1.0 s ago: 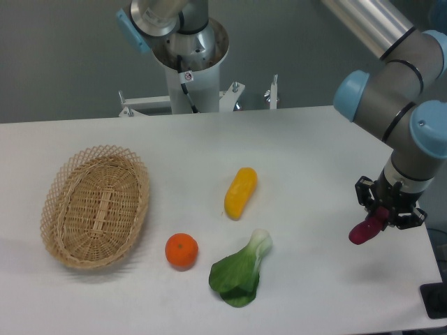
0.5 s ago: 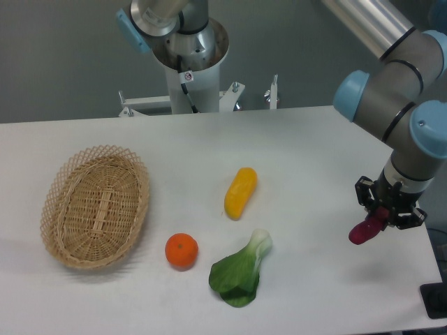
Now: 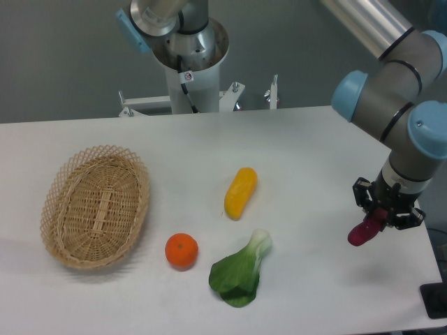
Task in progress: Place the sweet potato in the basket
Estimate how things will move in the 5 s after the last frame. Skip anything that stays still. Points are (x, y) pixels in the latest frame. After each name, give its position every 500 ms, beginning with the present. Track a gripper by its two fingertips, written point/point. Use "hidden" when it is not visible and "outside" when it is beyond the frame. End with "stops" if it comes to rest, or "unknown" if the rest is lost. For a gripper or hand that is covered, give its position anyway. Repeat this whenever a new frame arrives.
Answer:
purple sweet potato: (368, 227) (348, 236) (291, 244) (193, 237) (131, 216) (108, 203) (116, 216) stops
gripper: (383, 227)/(368, 219) (363, 234)/(348, 226) (309, 241)/(295, 233) (212, 234)/(201, 225) (147, 219)/(139, 209) (121, 208)/(113, 194) (122, 217)/(105, 187) (155, 225)/(134, 196) (217, 235)/(188, 209) (285, 229)/(254, 202) (349, 229)/(315, 201)

